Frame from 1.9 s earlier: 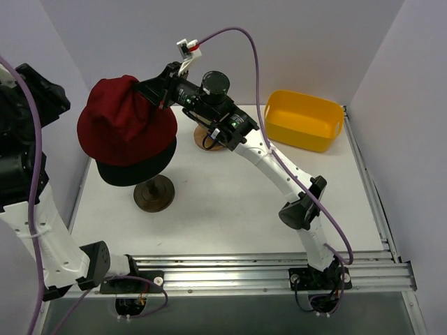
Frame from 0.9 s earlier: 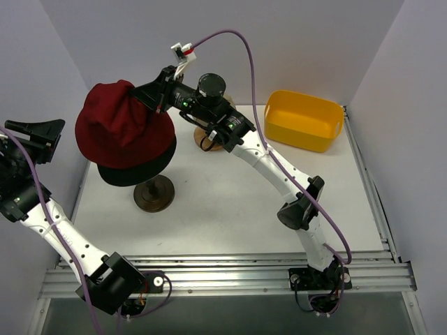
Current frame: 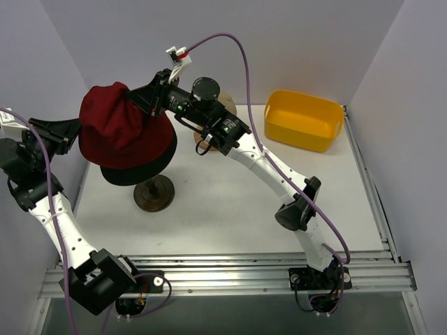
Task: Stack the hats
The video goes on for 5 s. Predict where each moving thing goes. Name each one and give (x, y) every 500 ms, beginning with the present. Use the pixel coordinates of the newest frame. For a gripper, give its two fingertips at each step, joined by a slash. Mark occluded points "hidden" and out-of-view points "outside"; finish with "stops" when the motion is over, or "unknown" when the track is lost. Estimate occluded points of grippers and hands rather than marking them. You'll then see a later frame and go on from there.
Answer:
robot's left gripper: (80, 122)/(81, 119) (81, 123)/(81, 123) (85, 124)/(85, 124) (87, 130)/(87, 130) (77, 132)/(79, 126) (74, 132)/(76, 122) (71, 130)/(73, 119) (76, 130)/(77, 120) (79, 123)/(79, 123) (66, 121)/(64, 115) (78, 117)/(78, 111)
robot's right gripper: (124, 95)/(127, 94) (126, 95)/(133, 92) (142, 98)/(156, 92) (170, 104)/(183, 103) (178, 126)/(190, 126) (180, 126)/(191, 125) (180, 126)/(191, 125) (178, 129)/(189, 127) (163, 133)/(177, 131) (165, 134)/(179, 131) (166, 134)/(181, 131)

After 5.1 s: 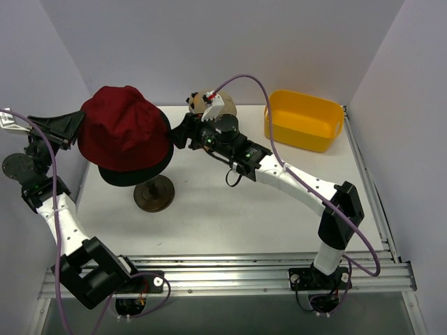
robot's left gripper: (82, 116)/(83, 111) (83, 114)/(83, 113) (85, 116)/(85, 116) (87, 121)/(87, 121) (88, 127)/(88, 127) (94, 132)/(94, 132) (98, 137)/(98, 137) (100, 139)/(100, 139) (101, 140)/(101, 140) (102, 142)/(102, 142) (106, 144)/(106, 144)
robot's right gripper: (167, 134)/(182, 131) (170, 132)/(184, 129) (170, 132)/(184, 130) (169, 124)/(182, 123) (166, 124)/(177, 123) (163, 125)/(174, 125) (161, 127)/(171, 127) (162, 127)/(172, 128) (163, 128)/(169, 128) stops

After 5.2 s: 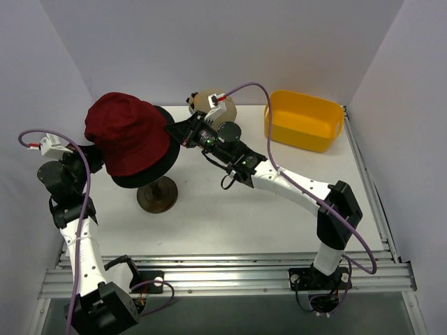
red bucket hat: (127, 133) (128, 133) (129, 133) (128, 131) (129, 124) (129, 125) (129, 125) (131, 125) (133, 126) stops
robot's left gripper: (106, 144)/(106, 144) (108, 143)/(108, 143) (107, 146)/(108, 144) (103, 164)/(111, 154) (78, 154)/(87, 143) (60, 163)/(70, 150) (76, 140)/(89, 129) (83, 139)/(96, 132) (81, 145)/(97, 137) (91, 148)/(107, 142) (107, 154)/(109, 153)
robot's right gripper: (166, 126)/(168, 126) (167, 127)/(169, 127) (166, 125)/(168, 125) (167, 125)/(171, 125) (170, 127)/(176, 127) (169, 121)/(175, 120) (173, 123)/(179, 122) stops

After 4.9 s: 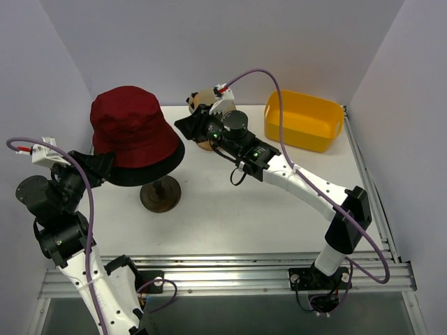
robot's left gripper: (104, 154)/(112, 152) (110, 156)/(110, 156) (109, 162)/(114, 161) (91, 164)/(106, 156) (90, 145)/(105, 139) (100, 154)/(112, 149) (92, 155)/(109, 146) (85, 139)/(109, 135) (81, 78)/(100, 73) (207, 102)/(232, 111) (210, 175)/(233, 187)
robot's right gripper: (177, 122)/(183, 121) (176, 124)/(182, 124) (175, 127)/(180, 126) (178, 125)/(185, 124) (172, 125)/(182, 119) (167, 141)/(176, 134) (170, 140)/(180, 133) (208, 139)/(220, 133) (231, 145)/(244, 141) (252, 144)/(267, 142) (266, 171)/(293, 174)

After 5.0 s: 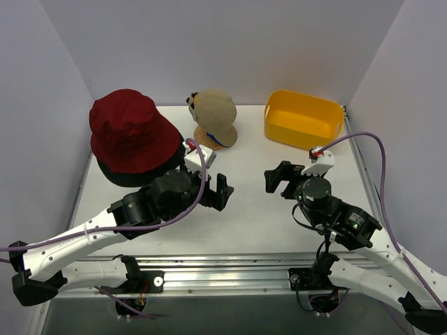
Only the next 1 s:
robot's left gripper: (210, 175)/(233, 187) (210, 194)/(231, 205) (210, 190)/(232, 200)
robot's right gripper: (266, 171)/(293, 174) (262, 180)/(290, 184) (263, 180)/(291, 183)

